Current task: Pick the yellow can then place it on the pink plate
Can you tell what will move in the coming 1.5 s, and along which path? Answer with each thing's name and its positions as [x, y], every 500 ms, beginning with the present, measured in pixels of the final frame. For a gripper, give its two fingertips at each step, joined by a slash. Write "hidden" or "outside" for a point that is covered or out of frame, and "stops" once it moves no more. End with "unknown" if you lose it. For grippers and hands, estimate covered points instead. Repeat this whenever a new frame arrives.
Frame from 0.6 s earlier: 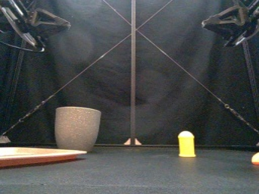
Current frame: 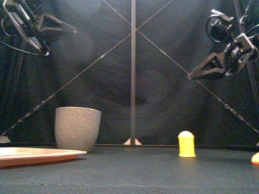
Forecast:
right gripper: [189, 76]/[189, 78] [185, 88]/[185, 94] [182, 111]/[180, 117] [179, 136]/[175, 136]

